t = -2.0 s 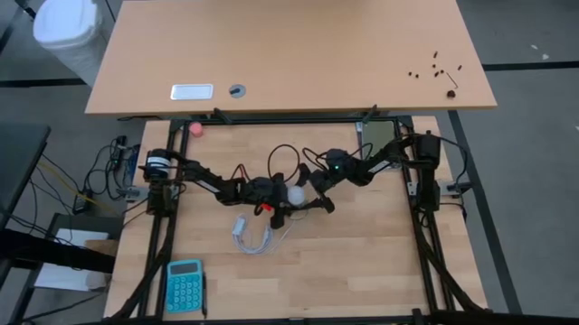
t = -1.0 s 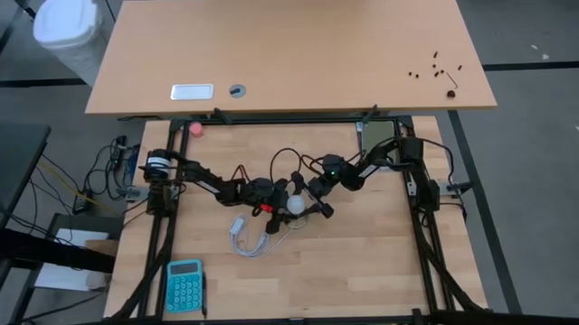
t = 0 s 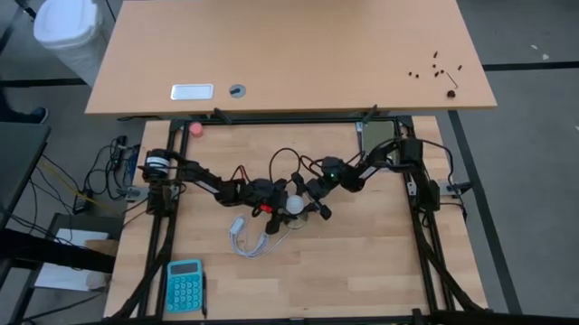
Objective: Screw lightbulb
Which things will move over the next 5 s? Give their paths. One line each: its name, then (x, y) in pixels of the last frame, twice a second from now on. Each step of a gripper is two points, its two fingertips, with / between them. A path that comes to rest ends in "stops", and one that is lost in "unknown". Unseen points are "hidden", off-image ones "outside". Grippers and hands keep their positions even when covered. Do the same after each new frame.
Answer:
white light bulb: (295, 204) (296, 196) (294, 189) (295, 183) (295, 186) (297, 195) (296, 201) (293, 204) (293, 204) (293, 203) (294, 197)
round lamp socket base: (295, 218) (295, 209) (293, 203) (293, 197) (294, 200) (296, 208) (295, 216) (292, 220) (292, 220) (293, 218) (294, 211)
white power cord with switch: (252, 241) (252, 238) (253, 236) (254, 234) (254, 235) (252, 238) (246, 239) (241, 238) stops
robot's left gripper: (299, 206)/(297, 217) (298, 199)/(299, 209) (295, 190)/(298, 200) (293, 184)/(298, 193) (294, 186)/(298, 196) (298, 197)/(300, 207) (298, 211)/(294, 221) (297, 211)/(292, 220) (296, 211)/(292, 220) (297, 209)/(293, 218) (297, 201)/(296, 211)
robot's right gripper: (293, 215)/(287, 207) (292, 207)/(289, 199) (290, 200)/(289, 191) (289, 187)/(293, 180) (286, 199)/(289, 183) (298, 208)/(295, 187) (303, 214)/(293, 195) (299, 215)/(288, 198) (297, 218)/(284, 204) (293, 215)/(285, 205) (293, 207)/(289, 199)

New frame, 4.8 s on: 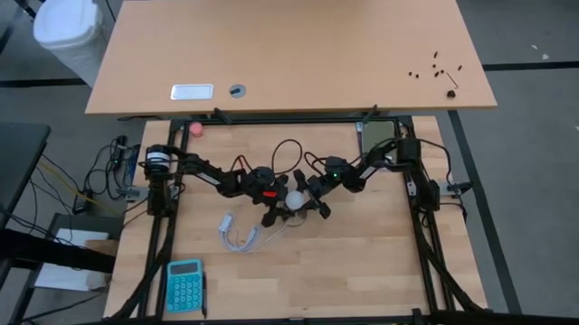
white light bulb: (294, 200) (295, 192) (294, 185) (295, 185) (296, 192) (296, 199) (294, 205) (294, 205) (295, 203) stops
round lamp socket base: (294, 215) (294, 206) (293, 199) (294, 199) (295, 204) (295, 210) (294, 217) (294, 217) (294, 216) stops
robot's left gripper: (297, 205)/(294, 215) (296, 195)/(297, 205) (294, 185)/(297, 195) (293, 182)/(297, 192) (297, 190)/(299, 201) (299, 203)/(298, 214) (299, 208)/(296, 219) (299, 208)/(296, 218) (298, 205)/(296, 215) (298, 203)/(297, 214) (297, 193)/(299, 204)
robot's right gripper: (293, 211)/(287, 203) (291, 204)/(289, 195) (287, 193)/(289, 184) (284, 195)/(287, 183) (291, 209)/(290, 189) (303, 212)/(297, 192) (301, 214)/(291, 196) (296, 216)/(286, 201) (293, 212)/(288, 204) (290, 212)/(287, 204) (288, 203)/(287, 194)

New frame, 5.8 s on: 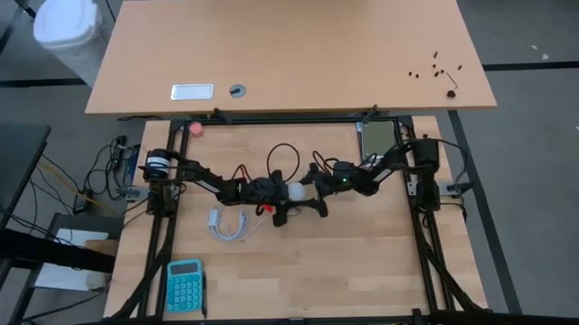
robot's left gripper: (298, 194)/(299, 205) (298, 196)/(299, 206) (298, 193)/(300, 204) (298, 193)/(300, 203) (299, 192)/(301, 205) (288, 186)/(290, 203) (265, 186)/(269, 203) (259, 186)/(262, 203) (269, 191)/(273, 209) (278, 195)/(282, 212) (283, 194)/(288, 210)
robot's right gripper: (294, 204)/(292, 187) (308, 197)/(307, 180) (300, 201)/(302, 184) (295, 198)/(298, 181) (297, 199)/(300, 182) (307, 201)/(309, 184) (331, 202)/(330, 185) (344, 201)/(343, 184) (332, 197)/(333, 180) (318, 206)/(320, 189) (317, 204)/(324, 188)

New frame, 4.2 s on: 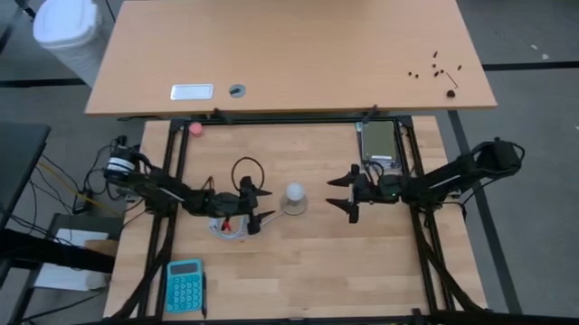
robot's left gripper: (272, 193)/(276, 211) (282, 195)/(286, 212) (286, 194)/(291, 210) (292, 190)/(298, 206) (297, 194)/(300, 204) stops
robot's right gripper: (327, 198)/(328, 183) (317, 205)/(320, 189) (317, 205)/(323, 189) (314, 209)/(320, 193) (302, 207)/(308, 192) (298, 207)/(303, 191) (298, 207)/(303, 192) (298, 211)/(303, 195) (298, 207)/(304, 192) (294, 206)/(300, 190) (293, 201)/(300, 185)

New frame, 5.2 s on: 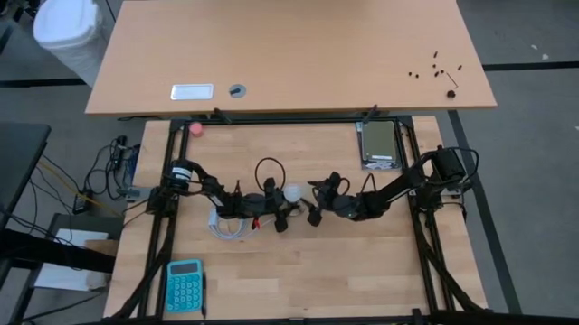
robot's right gripper: (298, 197)/(306, 182) (296, 205)/(303, 189) (292, 202)/(299, 187) (301, 190)/(310, 176) (292, 209)/(296, 193) (290, 203)/(293, 189) (291, 202)/(292, 193) (297, 206)/(294, 197) (297, 205)/(295, 193) (295, 211)/(296, 195) (287, 206)/(292, 192)

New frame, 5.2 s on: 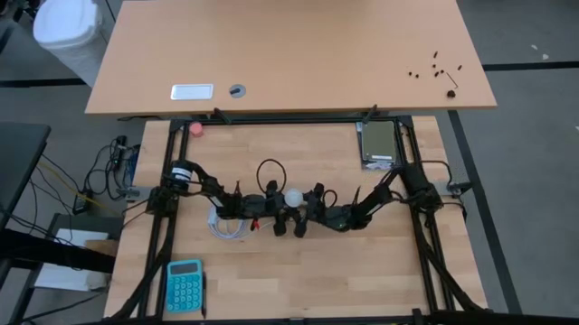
robot's right gripper: (283, 208)/(290, 194) (286, 204)/(294, 194) (285, 202)/(293, 193) (286, 197)/(291, 190) (287, 202)/(290, 195) (290, 212)/(288, 204) (290, 211)/(288, 198) (290, 213)/(292, 198) (293, 216)/(298, 202) (285, 210)/(292, 196) (285, 207)/(292, 196)

